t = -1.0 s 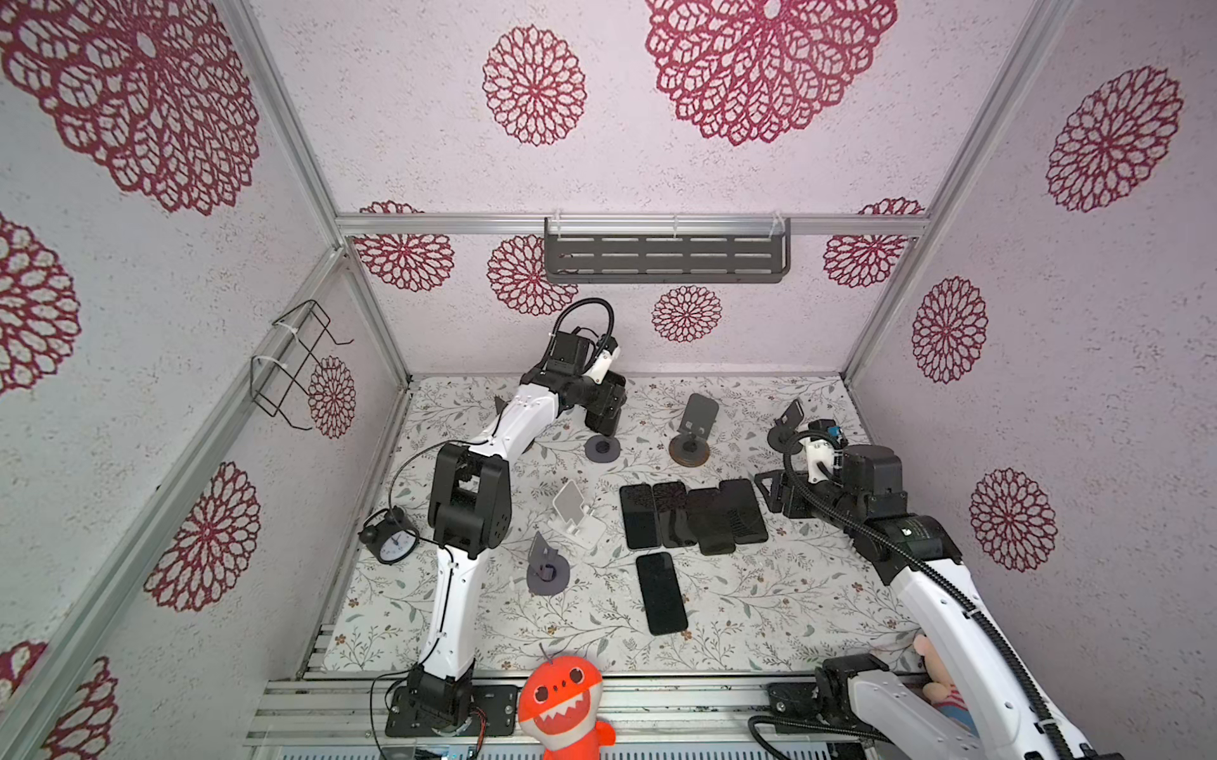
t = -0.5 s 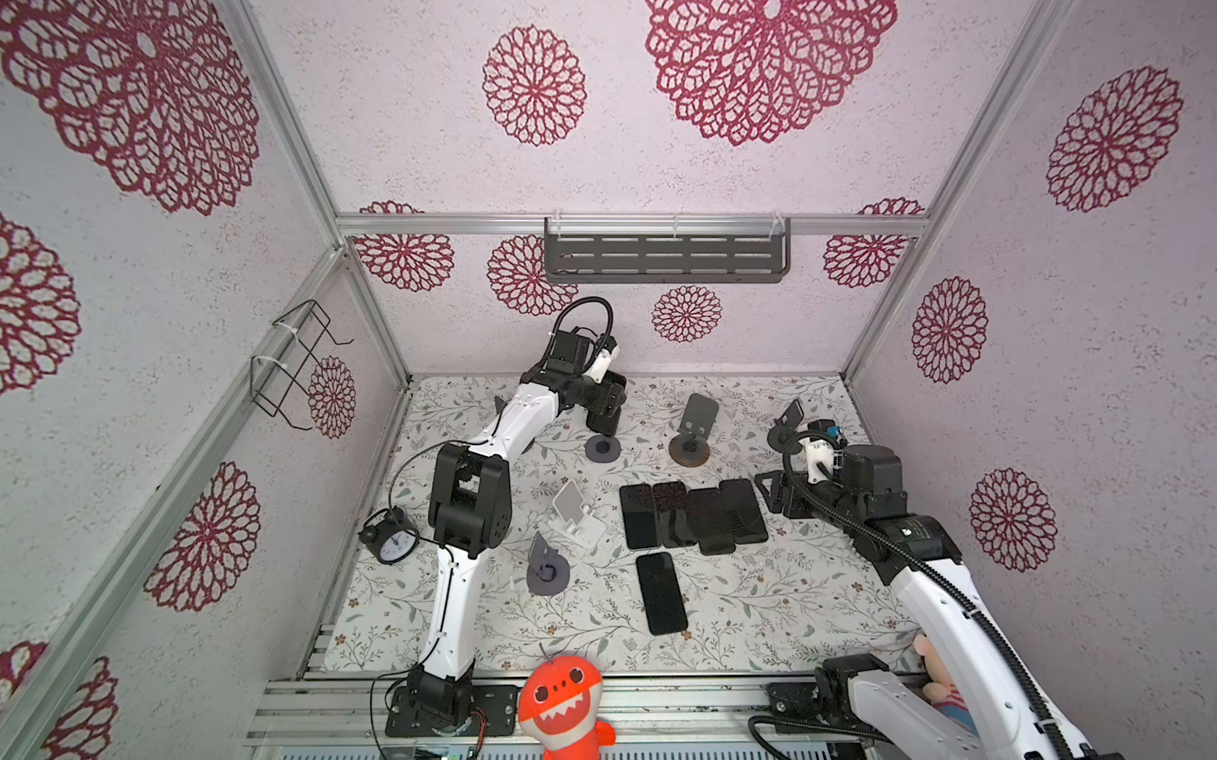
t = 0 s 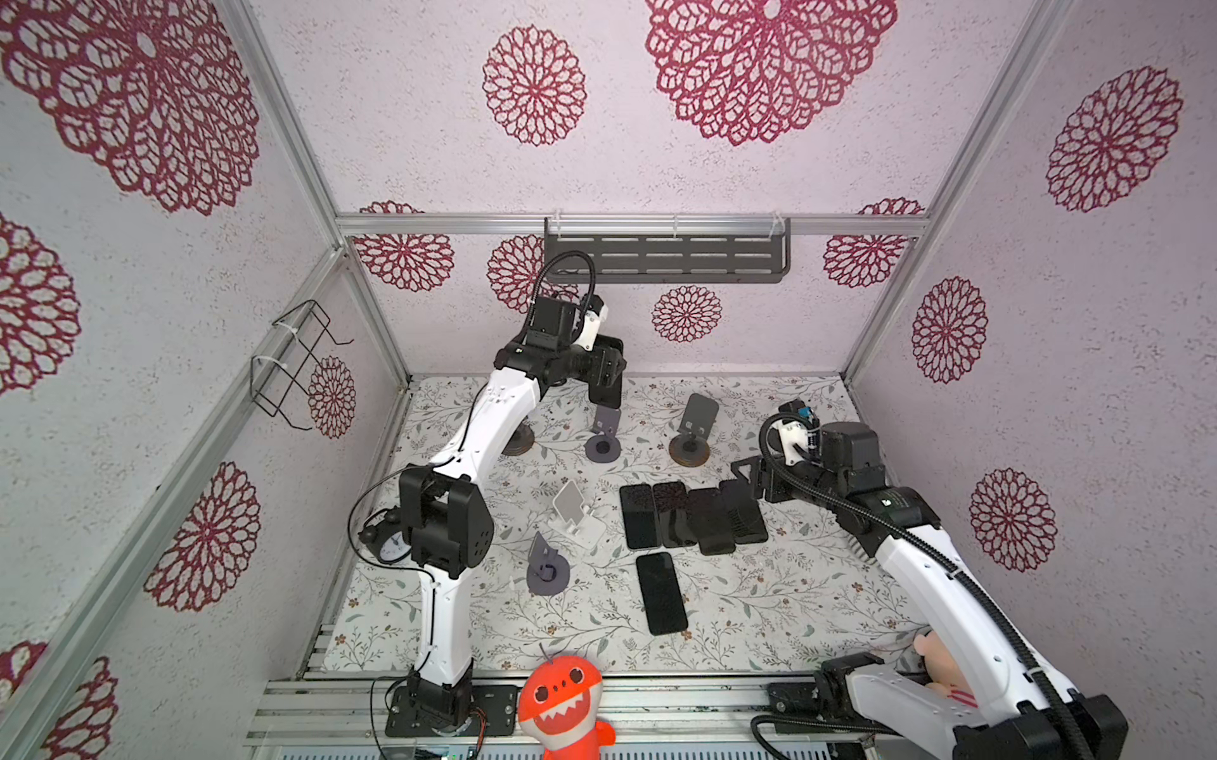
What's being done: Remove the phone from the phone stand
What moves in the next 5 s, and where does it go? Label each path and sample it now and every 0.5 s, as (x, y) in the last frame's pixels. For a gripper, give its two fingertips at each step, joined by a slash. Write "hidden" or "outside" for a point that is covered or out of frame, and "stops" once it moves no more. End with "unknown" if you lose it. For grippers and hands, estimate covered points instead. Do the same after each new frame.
black smartphone: (607, 370) (617, 405) (633, 426) (651, 445) (672, 462) (695, 501) (714, 584) (706, 591) (700, 588) stops
robot's left gripper: (593, 356)/(623, 365) (605, 415)/(632, 409) (626, 434)/(650, 426) (632, 432)/(656, 424) (628, 437)/(652, 428) (613, 467)/(652, 458) (616, 543)/(659, 533) (622, 555)/(666, 543) (625, 563)/(668, 550) stops
robot's right gripper: (732, 467)/(762, 463) (674, 454)/(697, 445) (652, 452)/(665, 447) (651, 447)/(656, 445) (651, 449)/(654, 448) (705, 505)/(709, 505) (723, 586)/(727, 586) (715, 592)/(719, 593) (710, 592)/(713, 593) (705, 590)/(709, 591) (700, 590)/(703, 591)

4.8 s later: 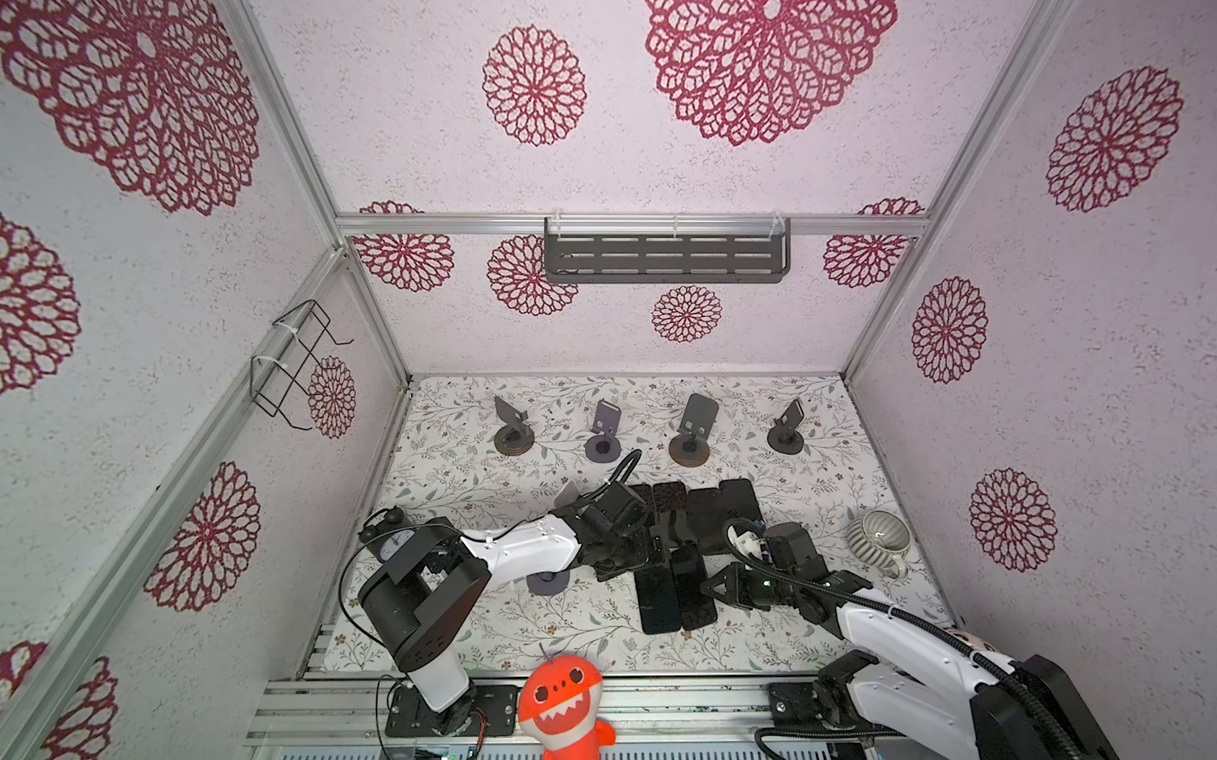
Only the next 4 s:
robot's left gripper: (627, 570)/(669, 557) (626, 570)/(669, 557) (626, 570)/(668, 557) (624, 569)/(667, 557) (619, 511)/(667, 510) (465, 454)/(518, 448) (395, 496)/(443, 477) (403, 482)/(450, 463) (407, 477)/(454, 461)
robot's right gripper: (702, 590)/(705, 590) (702, 602)/(714, 605) (698, 595)/(713, 598) (696, 588)/(712, 591) (703, 529)/(745, 528) (768, 492)/(818, 500) (778, 489)/(829, 495) (792, 479)/(843, 489) (792, 480)/(842, 490)

